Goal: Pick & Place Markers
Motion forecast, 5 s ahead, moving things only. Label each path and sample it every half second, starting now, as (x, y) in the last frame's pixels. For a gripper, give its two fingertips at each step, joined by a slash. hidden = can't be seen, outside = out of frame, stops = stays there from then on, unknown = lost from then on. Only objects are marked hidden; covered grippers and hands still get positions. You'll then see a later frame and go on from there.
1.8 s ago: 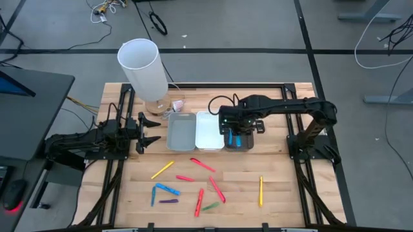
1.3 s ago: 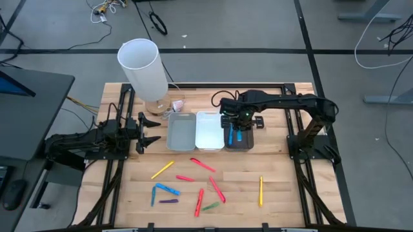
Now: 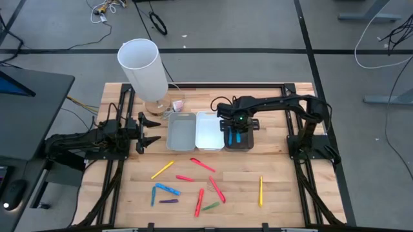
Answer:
robot's right gripper: (236, 133)/(239, 133) (235, 136)/(237, 136) (231, 137)/(234, 137) (229, 137)/(235, 137) (229, 137)/(235, 137) (231, 135)/(237, 135) (232, 131)/(238, 131) (229, 128)/(236, 127) (228, 127)/(234, 124) (234, 139)/(235, 133) (238, 151)/(234, 144)

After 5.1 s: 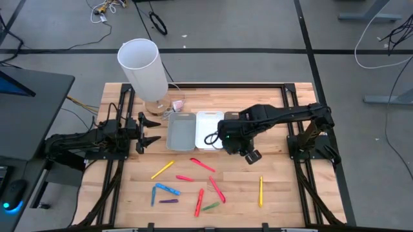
robot's left gripper: (161, 125)/(161, 137) (161, 125)/(161, 137) (161, 125)/(161, 137) (161, 125)/(161, 137) (159, 119)/(162, 132) (161, 123)/(161, 134) (156, 118)/(152, 128) (153, 116)/(149, 128) (159, 110)/(156, 122) (169, 120)/(172, 124) (177, 128)/(183, 131)
robot's right gripper: (238, 153)/(233, 146) (221, 164)/(215, 159) (219, 176)/(212, 171) (219, 177)/(212, 171) (218, 178)/(214, 170) (199, 171)/(198, 163) (187, 151)/(186, 142) (193, 128)/(193, 119) (200, 108)/(201, 99) (223, 86)/(225, 76) (227, 98)/(225, 89)

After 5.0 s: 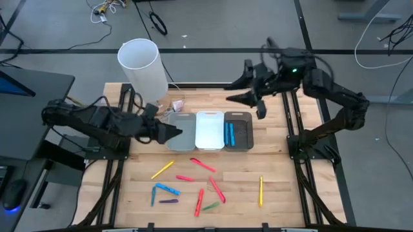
robot's left gripper: (177, 128)/(183, 131) (182, 147)/(190, 149) (187, 171)/(197, 172) (193, 183)/(202, 185) (186, 187)/(197, 189) (187, 189)/(198, 192) (192, 193)/(203, 195) (194, 195)/(204, 197) (195, 195)/(205, 197) (197, 196)/(202, 197) (199, 196)/(202, 197)
robot's right gripper: (227, 98)/(225, 89) (225, 109)/(223, 101) stops

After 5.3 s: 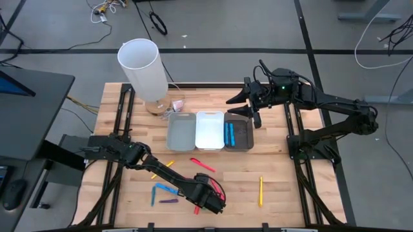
red marker: (199, 200) (199, 201) (199, 201) (198, 197) (196, 187) (193, 177) (189, 149) (191, 134) (206, 125) (213, 123) (216, 122)
robot's left gripper: (199, 195)/(202, 195) (199, 196)/(202, 197) (197, 195)/(203, 197) (199, 193)/(202, 194) (199, 185)/(202, 186) (193, 167)/(195, 169) (190, 143)/(192, 146) (195, 129)/(197, 132) (211, 119)/(213, 123) (219, 115)/(220, 119) (221, 114)/(222, 118)
robot's right gripper: (228, 110)/(226, 103) (228, 111)/(226, 103) (228, 111)/(226, 103) (228, 109)/(227, 102) (231, 104)/(231, 97) (233, 110)/(231, 99) (235, 122)/(230, 108) (232, 125)/(228, 110) (232, 134)/(227, 118) (220, 134)/(216, 118) (217, 135)/(212, 121)

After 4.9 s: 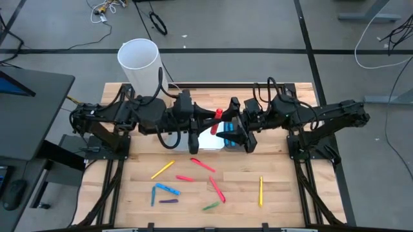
red marker: (216, 122) (216, 122) (216, 122) (221, 119) (225, 116) (243, 99) (244, 105) (243, 114) (242, 118) (239, 126) (238, 131)
robot's left gripper: (221, 114)/(222, 118) (221, 114)/(222, 118) (221, 112)/(222, 117) (216, 108)/(218, 119) (199, 110)/(202, 121) (196, 115)/(199, 125) (196, 116)/(199, 126) (197, 120)/(200, 129) (198, 125)/(200, 134) stops
robot's right gripper: (217, 134)/(212, 119) (216, 134)/(213, 124) (214, 129)/(214, 127) (215, 125)/(215, 123) (223, 121)/(223, 119) (240, 104)/(241, 104) (243, 111)/(244, 111) (242, 120)/(244, 120) (240, 122)/(242, 121) (238, 130)/(239, 130) (238, 133)/(239, 133)

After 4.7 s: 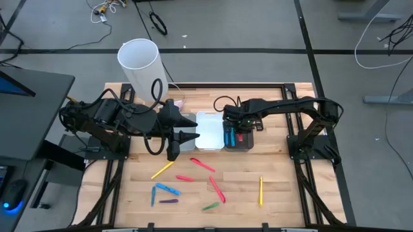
robot's left gripper: (198, 125)/(200, 135) (198, 125)/(200, 135) (198, 125)/(200, 135) (198, 125)/(200, 135) (197, 125)/(199, 135) (197, 124)/(199, 134) (187, 127)/(191, 134) (170, 138)/(176, 144) (161, 155)/(161, 164) (159, 167)/(155, 176) (152, 174)/(148, 183)
robot's right gripper: (238, 132)/(239, 132) (234, 135)/(236, 135) (235, 137)/(237, 137) (232, 137)/(240, 137) (229, 132)/(236, 131) (219, 129)/(224, 127) (230, 133)/(230, 133) (234, 131)/(234, 131) stops

